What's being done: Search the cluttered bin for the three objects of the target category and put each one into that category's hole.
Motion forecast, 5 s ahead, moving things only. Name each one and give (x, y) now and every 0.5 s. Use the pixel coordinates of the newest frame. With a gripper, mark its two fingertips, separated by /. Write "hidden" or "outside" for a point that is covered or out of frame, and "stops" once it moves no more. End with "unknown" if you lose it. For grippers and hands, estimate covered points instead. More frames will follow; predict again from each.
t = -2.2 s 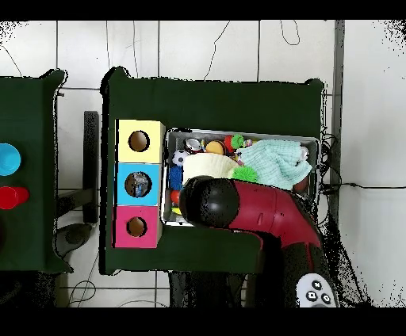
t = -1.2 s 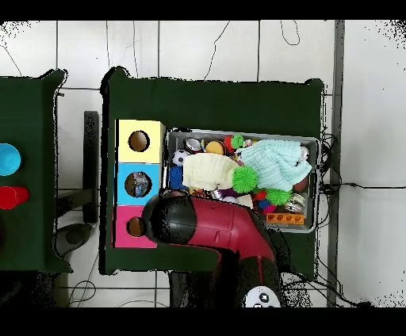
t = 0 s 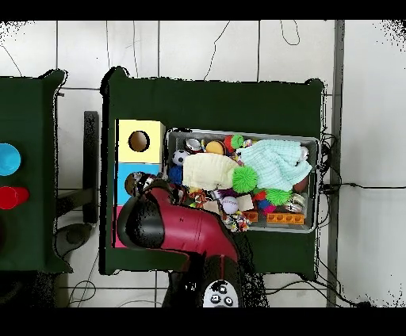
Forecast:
small silver-blue can: (143, 179) (145, 185) (147, 190) (161, 185) (177, 189) (179, 194) (189, 196) (204, 198) (211, 198) (206, 197) (198, 198)
gripper: (167, 174)/(173, 176) (156, 176)/(162, 178) (153, 186)/(158, 188) (173, 177)/(178, 180) (185, 181)/(190, 185) (187, 187)/(191, 191) (197, 187)/(201, 192) (217, 190)/(221, 195) (221, 190)/(225, 195) (212, 190)/(216, 194) (206, 190)/(209, 195)

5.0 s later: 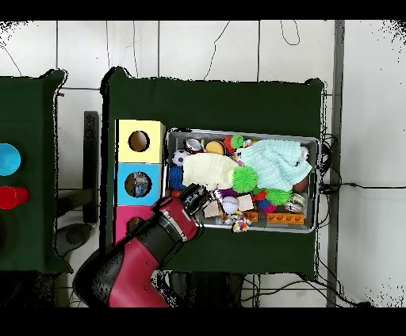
small silver-blue can: (197, 198) (192, 197) (184, 198) (178, 198) (170, 197) (162, 196) (156, 196) (150, 195) (146, 193) (145, 192) (145, 190)
gripper: (206, 190)/(209, 195) (205, 190)/(208, 195) (195, 189)/(198, 194) (187, 190)/(190, 194) (182, 190)/(184, 195) (172, 191)/(172, 195) (168, 192)/(169, 196) (160, 191)/(160, 195) (155, 190)/(155, 194) stops

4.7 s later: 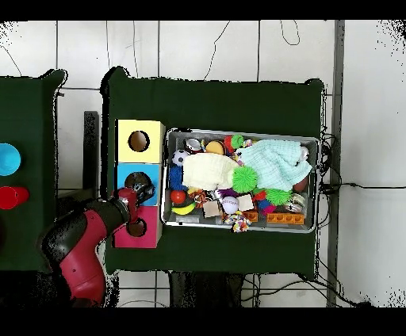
gripper: (155, 189)/(155, 192) (154, 185)/(155, 195) (148, 184)/(149, 194) (143, 183)/(144, 194) (135, 180)/(136, 191) (142, 180)/(144, 193) (147, 180)/(153, 192) (159, 182)/(168, 192) (173, 199)/(183, 209) (172, 218)/(183, 226) (173, 218)/(185, 226)

